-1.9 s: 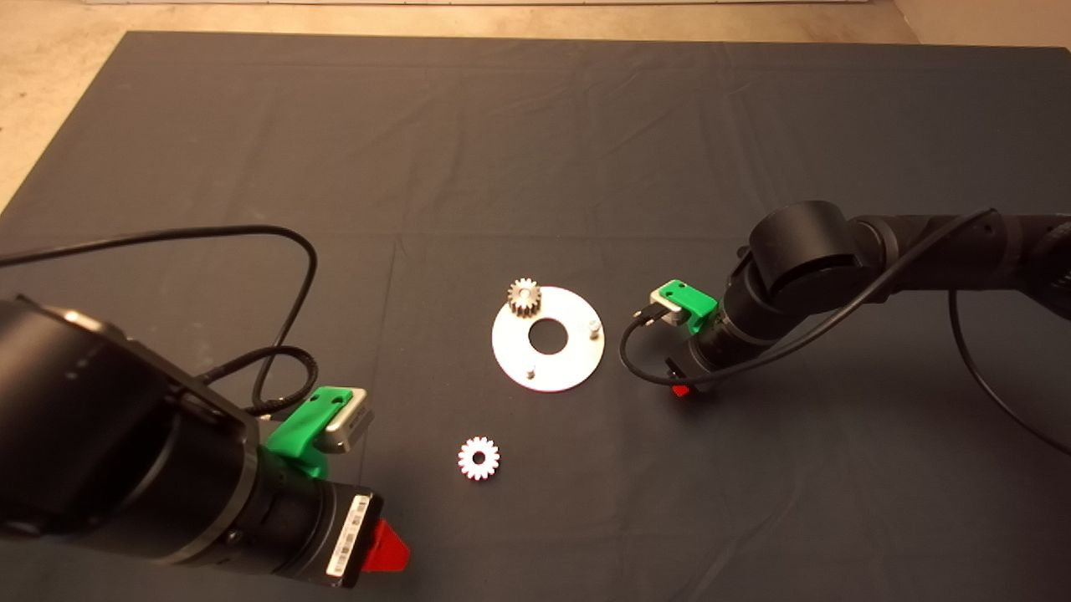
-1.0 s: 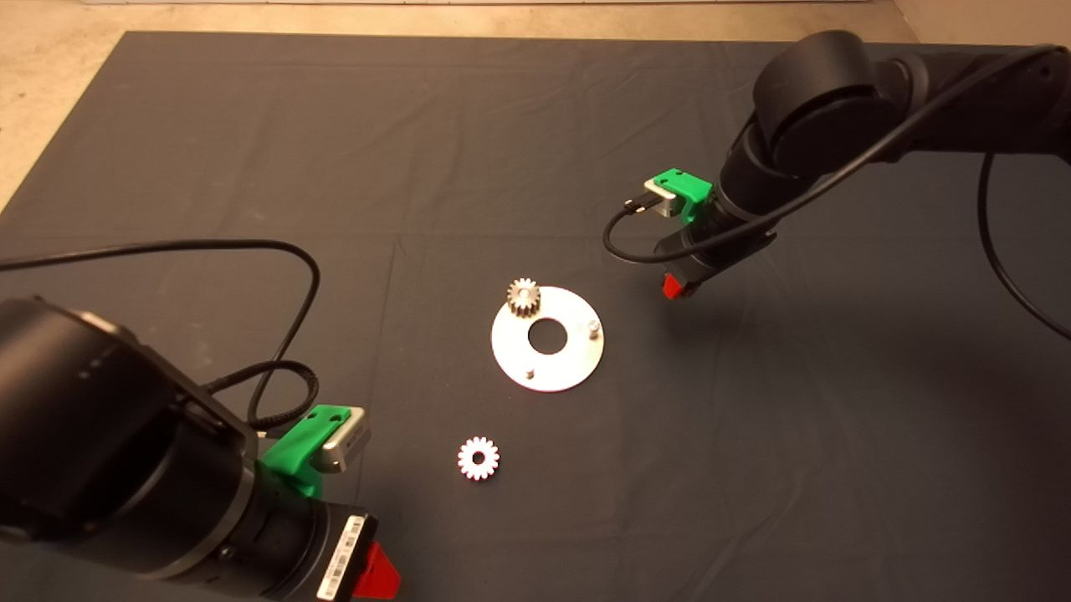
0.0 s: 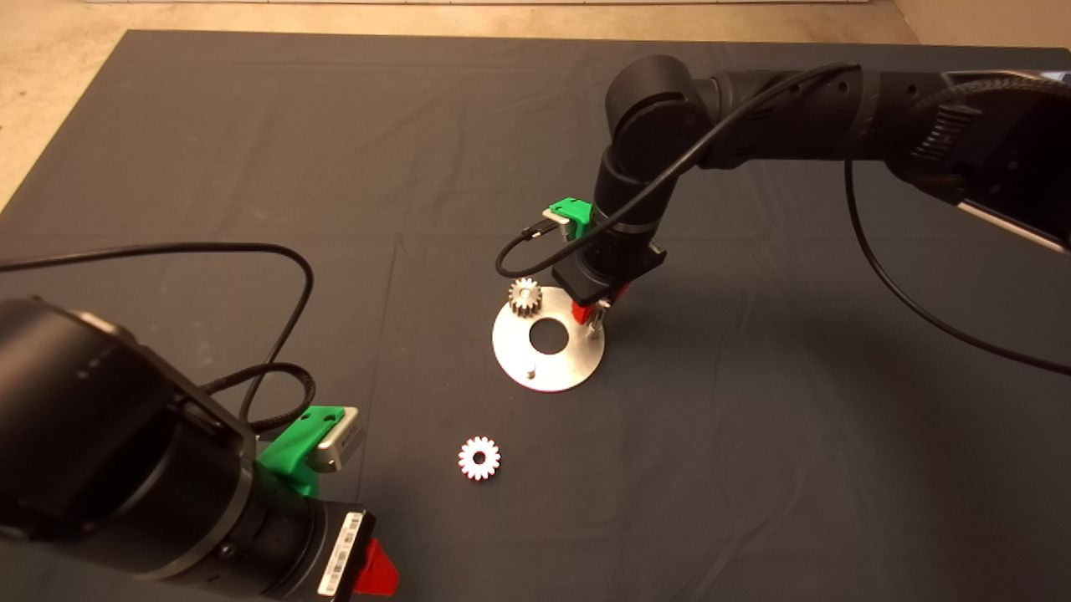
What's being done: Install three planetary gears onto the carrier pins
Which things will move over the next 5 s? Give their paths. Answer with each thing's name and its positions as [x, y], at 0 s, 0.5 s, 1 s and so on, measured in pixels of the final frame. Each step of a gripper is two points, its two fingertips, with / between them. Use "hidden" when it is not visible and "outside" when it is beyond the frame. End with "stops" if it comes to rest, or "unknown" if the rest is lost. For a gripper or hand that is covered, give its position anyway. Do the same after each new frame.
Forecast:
small silver gear: [596, 311] [595, 313] [594, 315] [600, 332] [602, 340] [601, 329] [601, 322] [598, 323] stops
robot's right gripper: [586, 311]/[609, 298] [580, 315]/[603, 302] [581, 316]/[604, 303] [584, 334]/[606, 320] [596, 334]/[617, 320] [596, 330]/[616, 315] [596, 315]/[617, 299] [595, 316]/[615, 300] [593, 320]/[614, 304] [594, 321]/[614, 306] [593, 330]/[613, 315]

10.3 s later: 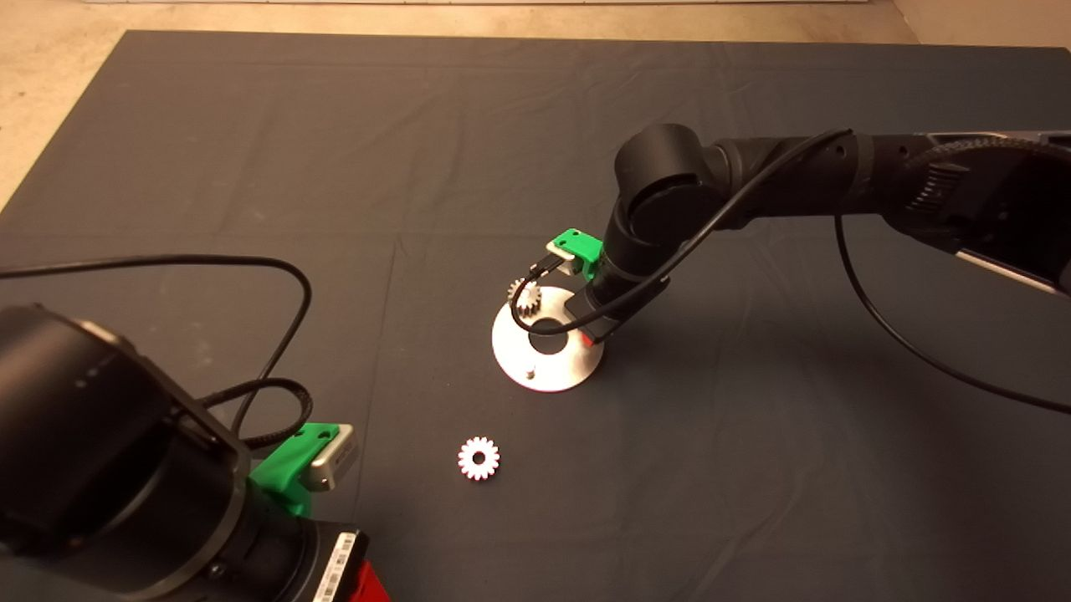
robot's left gripper: [289, 600]/outside [290, 600]/outside [292, 600]/outside [379, 550]/[456, 563] [432, 545]/[514, 557] [444, 505]/[520, 510] [464, 490]/[538, 495] [467, 467]/[538, 467] [467, 464]/[537, 465] [465, 463]/[535, 465] [454, 460]/[524, 462]
robot's right gripper: [590, 330]/[611, 314] [588, 328]/[613, 309] [589, 308]/[620, 284] [582, 340]/[620, 308] [597, 353]/[643, 317] [634, 357]/[681, 323] [665, 361]/[713, 329] [674, 364]/[722, 332] [681, 365]/[729, 333] stops

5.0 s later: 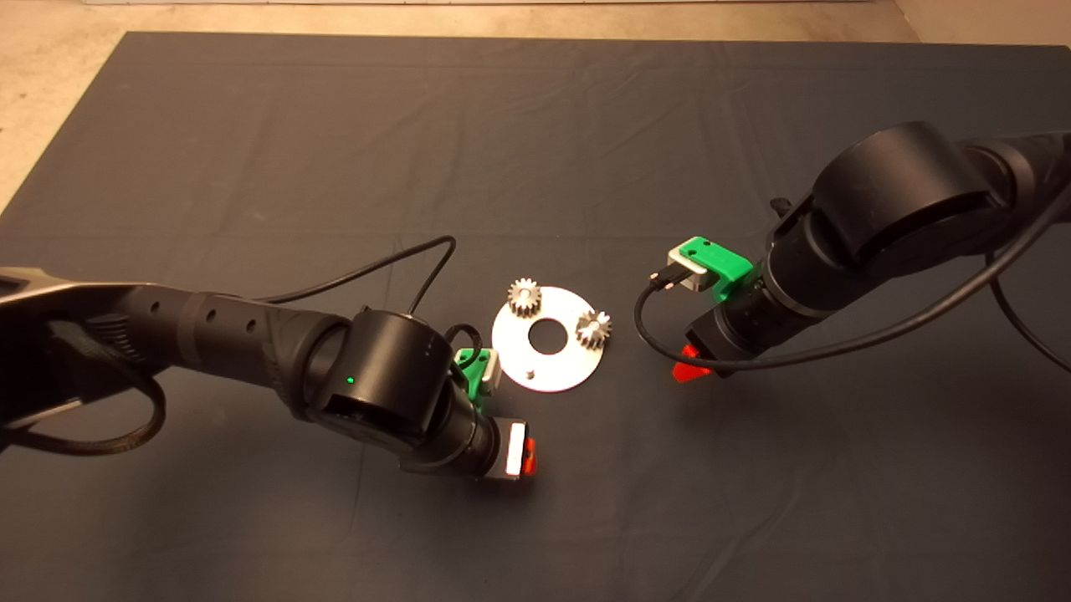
robot's left gripper: [454, 460]/[524, 462] [454, 460]/[524, 462] [454, 459]/[523, 462] [457, 450]/[526, 453] [458, 450]/[527, 453] [453, 460]/[519, 463] [451, 459]/[509, 462] [452, 452]/[500, 452] [452, 453]/[496, 453] [455, 455]/[492, 456] [459, 466]/[492, 467]
robot's right gripper: [682, 368]/[730, 336] [682, 369]/[730, 337] [689, 368]/[737, 336] [698, 373]/[746, 342] [703, 377]/[751, 345] stops

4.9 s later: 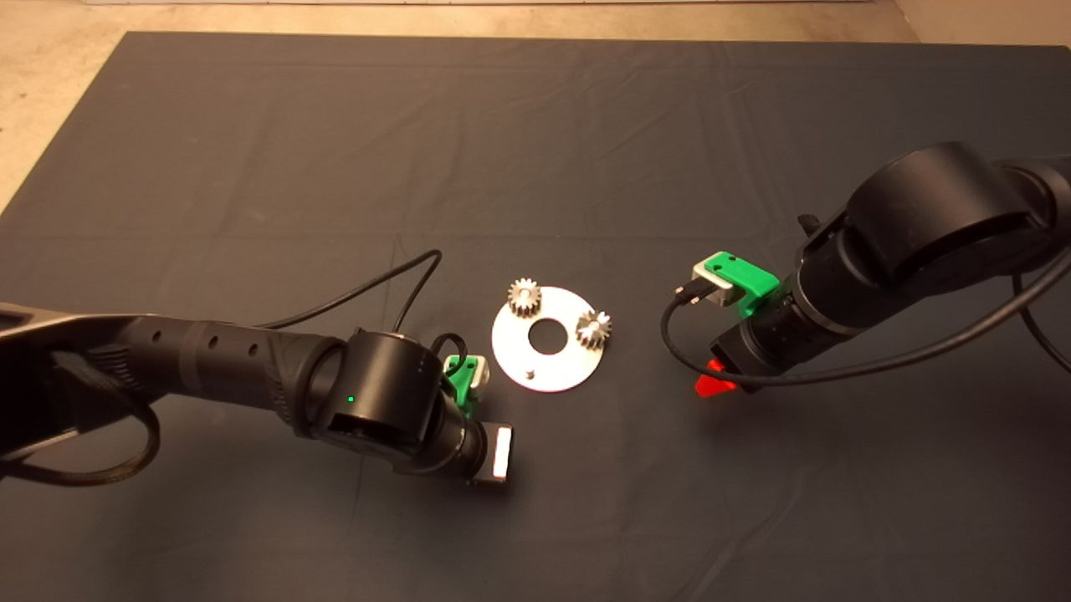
robot's left gripper: [459, 462]/[491, 463] [455, 399]/[484, 401] [451, 406]/[484, 409] [452, 442]/[484, 444] [450, 461]/[487, 463] [448, 461]/[484, 462] [453, 471]/[488, 473] [452, 468]/[495, 470] stops

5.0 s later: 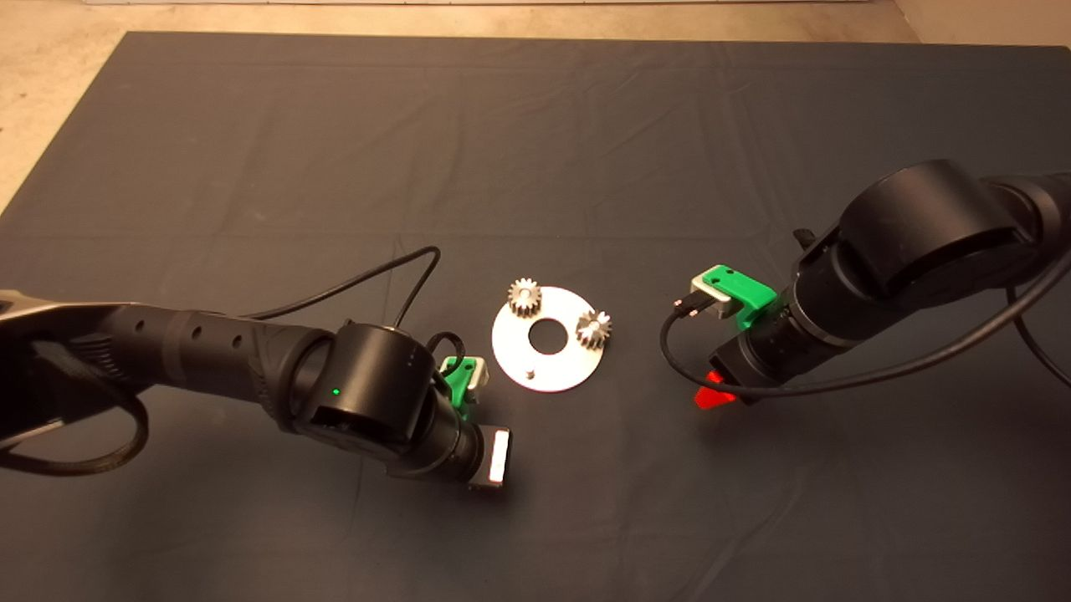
small silver gear: [475, 468] hidden [475, 468] [475, 468] [475, 468] [473, 464] [468, 444] [490, 425] [507, 395] [515, 376] [516, 368]
robot's left gripper: [450, 465]/[496, 468] [451, 472]/[498, 475] [459, 465]/[505, 468] [461, 465]/[499, 467] [463, 466]/[494, 468] [463, 466]/[492, 468] [457, 439]/[485, 441] [476, 416]/[505, 420] [508, 387]/[535, 395] [506, 368]/[531, 379] [504, 357]/[528, 370]
robot's right gripper: [704, 395]/[751, 363] [704, 395]/[751, 364] [706, 395]/[754, 364] [711, 394]/[759, 363] [712, 398]/[760, 368] [713, 398]/[761, 368] [716, 397]/[764, 367] [718, 396]/[767, 368] [719, 398]/[768, 371] stops

